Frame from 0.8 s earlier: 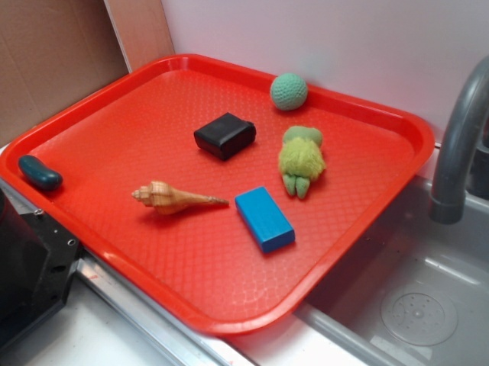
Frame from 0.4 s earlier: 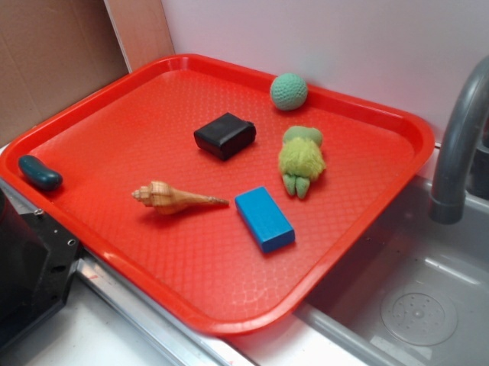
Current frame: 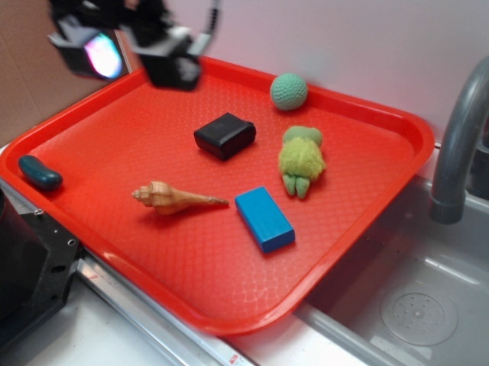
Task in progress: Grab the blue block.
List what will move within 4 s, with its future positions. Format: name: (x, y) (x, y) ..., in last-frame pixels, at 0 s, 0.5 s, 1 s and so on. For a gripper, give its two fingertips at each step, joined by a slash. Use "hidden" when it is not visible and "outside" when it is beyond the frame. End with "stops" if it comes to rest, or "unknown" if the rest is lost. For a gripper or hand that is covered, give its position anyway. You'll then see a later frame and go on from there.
blue block: (264, 219) (264, 219) (264, 219) (264, 219) (264, 219) (264, 219) (262, 222) (259, 190) (255, 134)
green plush toy: (301, 160) (301, 160) (301, 160) (301, 160) (301, 160) (301, 160) (301, 160) (304, 157) (309, 151)
robot's right gripper: (114, 80)/(177, 87) (172, 123)/(241, 124) (191, 139)/(260, 141) (252, 189)/(325, 178) (220, 240)/(296, 228) (234, 222)/(306, 215) (229, 244)/(299, 238) (234, 246)/(293, 245) (230, 139)/(276, 152)

